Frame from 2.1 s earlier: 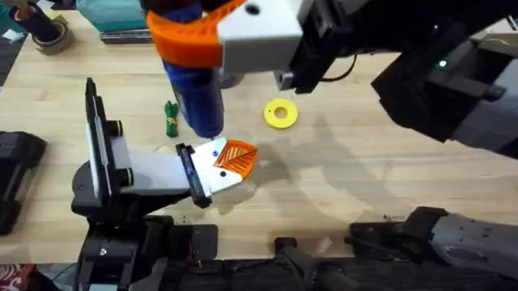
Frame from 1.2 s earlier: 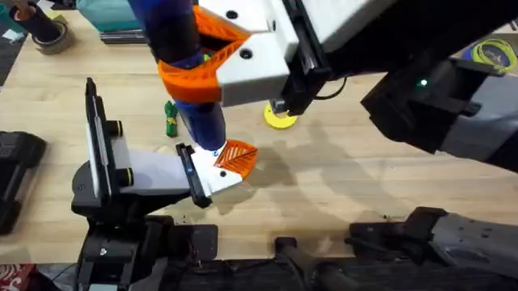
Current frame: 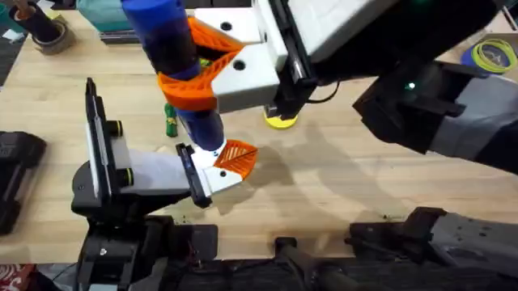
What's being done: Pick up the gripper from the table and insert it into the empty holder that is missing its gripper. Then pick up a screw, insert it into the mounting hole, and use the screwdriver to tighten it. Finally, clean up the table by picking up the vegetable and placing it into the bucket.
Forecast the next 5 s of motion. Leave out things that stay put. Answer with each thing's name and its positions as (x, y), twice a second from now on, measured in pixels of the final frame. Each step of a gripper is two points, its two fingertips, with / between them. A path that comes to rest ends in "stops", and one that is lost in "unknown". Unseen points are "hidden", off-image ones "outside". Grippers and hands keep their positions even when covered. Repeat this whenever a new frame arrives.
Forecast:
blue electric screwdriver: (185, 74) (184, 82) (185, 83) (185, 85) (186, 87) (186, 87) (186, 87) (187, 88) (187, 91) stops
robot's right gripper: (151, 68)/(151, 68) (153, 77)/(153, 77) (154, 79)/(154, 79) (156, 82)/(156, 82) (157, 84)/(157, 84) (157, 84)/(157, 84) (157, 84)/(157, 84) (157, 87)/(157, 87) (158, 92)/(158, 92) (159, 94)/(159, 94) (156, 97)/(156, 97)

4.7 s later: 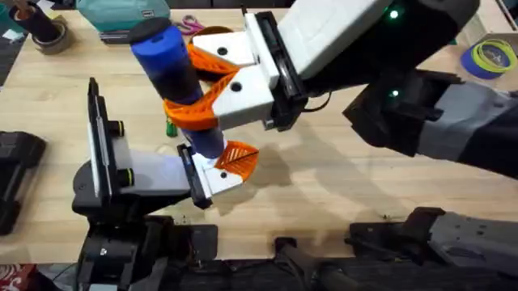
blue electric screwdriver: (186, 94) (183, 94) (176, 94) (176, 94) (177, 91) (177, 83) (185, 79) (185, 77) (183, 72) (174, 57) (168, 48)
robot's right gripper: (157, 96)/(157, 96) (153, 95)/(153, 95) (147, 94)/(147, 94) (147, 94)/(147, 94) (148, 94)/(148, 94) (147, 83)/(147, 83) (155, 75)/(155, 75) (155, 74)/(155, 74) (153, 73)/(153, 73) (124, 30)/(124, 30) (112, 19)/(112, 19)

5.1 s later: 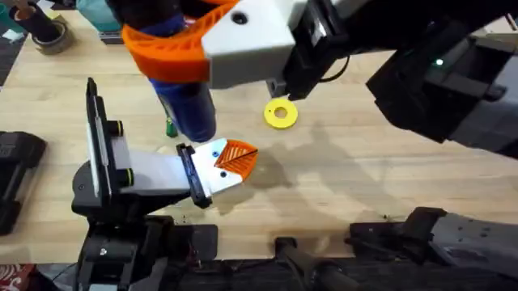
blue electric screwdriver: (168, 49) (169, 51) (176, 61) (183, 76) (185, 83) (184, 86) (184, 92) (182, 91) (183, 92) (186, 94) (191, 95)
robot's right gripper: (112, 20)/(112, 20) (113, 22)/(113, 22) (132, 50)/(132, 50) (152, 78)/(152, 78) (154, 82)/(154, 82) (157, 88)/(157, 88) (155, 91)/(155, 91) (153, 91)/(153, 91) (155, 92)/(155, 92) (157, 93)/(157, 93) (164, 97)/(164, 97)

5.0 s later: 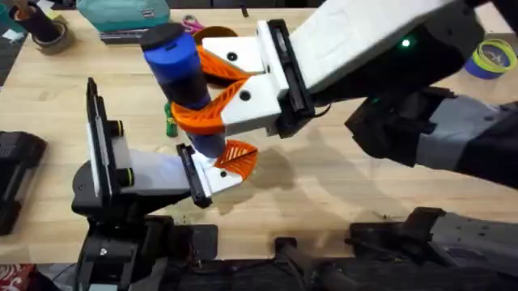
blue electric screwdriver: (191, 95) (192, 93) (189, 94) (185, 97) (184, 95) (183, 75) (186, 55) (200, 42) (301, 25) (350, 64) (359, 93)
robot's right gripper: (164, 97)/(164, 97) (167, 94)/(167, 94) (162, 99)/(162, 99) (157, 93)/(157, 93) (157, 94)/(157, 94) (157, 94)/(157, 94) (131, 7)/(131, 7) (141, 10)/(141, 10) outside (337, 51)/(337, 51) (341, 92)/(341, 92)

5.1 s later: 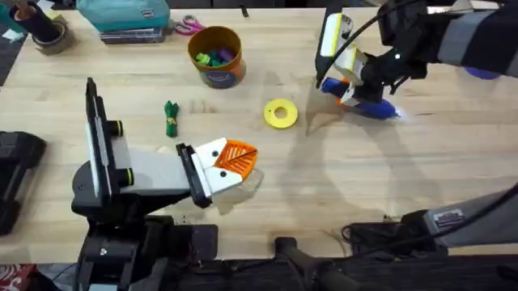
green toy vegetable bundle: (172, 119) (172, 119) (172, 119) (172, 119) (172, 119) (172, 119) (172, 119) (172, 119) (171, 119) (168, 120) (157, 95)
robot's left gripper: (257, 152)/(257, 152) (257, 152)/(257, 152) (247, 131)/(268, 175) (223, 104)/(257, 139) (168, 84)/(216, 99) (152, 91)/(201, 103) (115, 116)/(163, 110) (135, 130)/(175, 123) (147, 116)/(181, 113) (163, 119)/(172, 118) (164, 115)/(164, 115)
robot's right gripper: (341, 95)/(341, 95) (340, 110)/(346, 77) (344, 71)/(367, 30) (376, 21)/outside (396, 88)/(448, 77) (382, 103)/(429, 93) stops

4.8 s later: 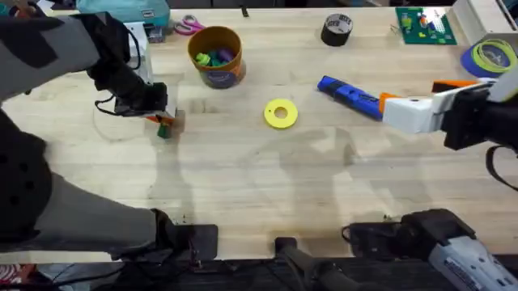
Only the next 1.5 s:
green toy vegetable bundle: (167, 120) (142, 56) (199, 25) (218, 45)
robot's left gripper: (167, 119)/(167, 119) (144, 50)/(144, 50) (202, 14)/(202, 14) (213, 29)/(224, 30)

